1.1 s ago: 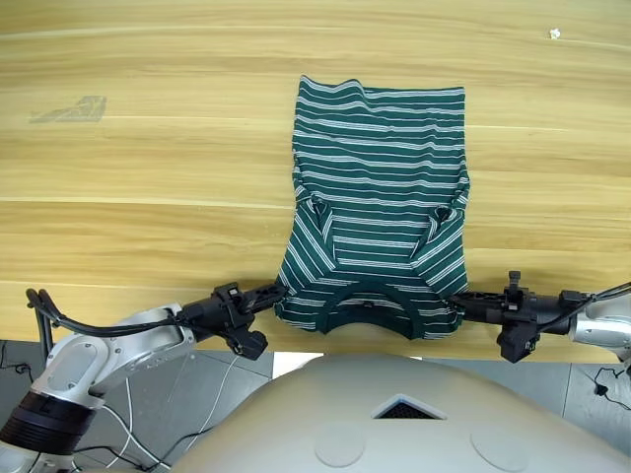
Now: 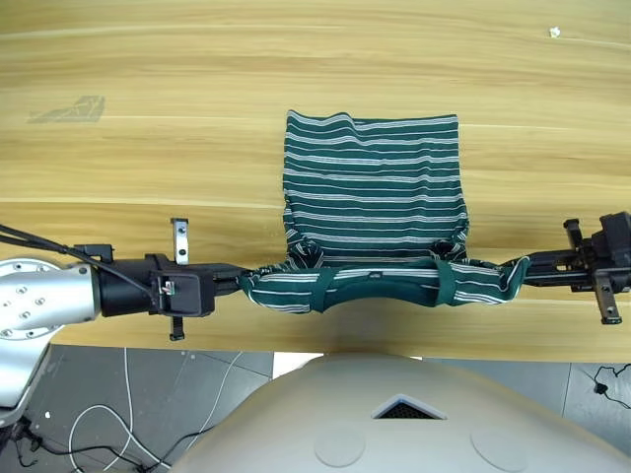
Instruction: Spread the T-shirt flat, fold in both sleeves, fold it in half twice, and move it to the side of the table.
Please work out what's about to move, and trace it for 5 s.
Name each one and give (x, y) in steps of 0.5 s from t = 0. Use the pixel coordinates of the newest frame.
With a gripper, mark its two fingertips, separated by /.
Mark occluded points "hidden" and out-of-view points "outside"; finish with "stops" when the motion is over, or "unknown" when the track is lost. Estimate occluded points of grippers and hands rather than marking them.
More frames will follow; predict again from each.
green striped T-shirt: (376, 215) (368, 165) (373, 137) (375, 132) (375, 132) (396, 143) (360, 206) (356, 200) stops
left gripper: (252, 272)/(248, 282) (256, 109)/(254, 117) (278, 74)/(277, 81) (146, 21)/(201, 30) (161, 0)/(222, 12) (164, 29)/(220, 54) (215, 88)/(266, 112) (186, 128)/(238, 151) (261, 211)/(270, 241) (299, 239)/(290, 264) (304, 247)/(294, 271)
right gripper: (515, 260)/(513, 276) (479, 103)/(478, 114) (471, 97)/(471, 105) (541, 71)/(495, 91) (458, 71)/(449, 106) (469, 100)/(465, 138) (384, 235)/(397, 267) (368, 200)/(375, 241) (435, 198)/(425, 240) (424, 247)/(428, 280) (414, 245)/(418, 277)

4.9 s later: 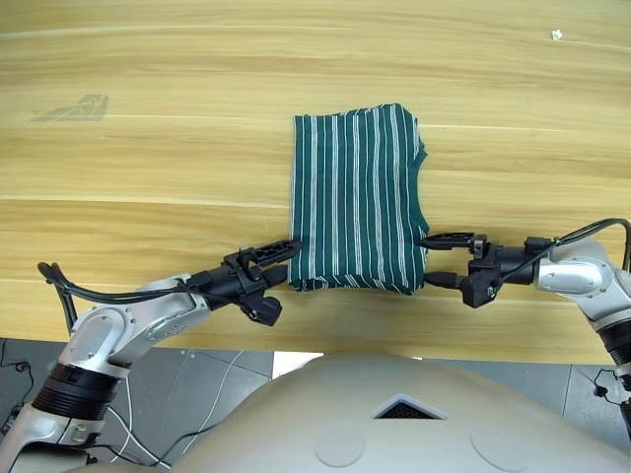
green striped T-shirt: (358, 200) (358, 200) (350, 206) (352, 233) (351, 228) (350, 215) (349, 204) (348, 192) (456, 184) (564, 176) (593, 177)
left gripper: (303, 243)/(293, 270) (308, 261)/(300, 277) (302, 276)/(297, 284) (290, 295)/(287, 305) (276, 239)/(272, 249) (240, 183)/(255, 196) (199, 132)/(237, 147) (158, 80)/(220, 99) (167, 93)/(229, 104) (177, 107)/(239, 110) (189, 88)/(257, 96)
right gripper: (414, 242)/(418, 277) (412, 257)/(416, 279) (410, 264)/(414, 274) (441, 262)/(445, 273) (427, 207)/(430, 215) (416, 157)/(412, 178) (409, 113)/(396, 149) (401, 68)/(380, 120) (488, 106)/(472, 140) (574, 143)/(565, 159) (562, 108)/(531, 118)

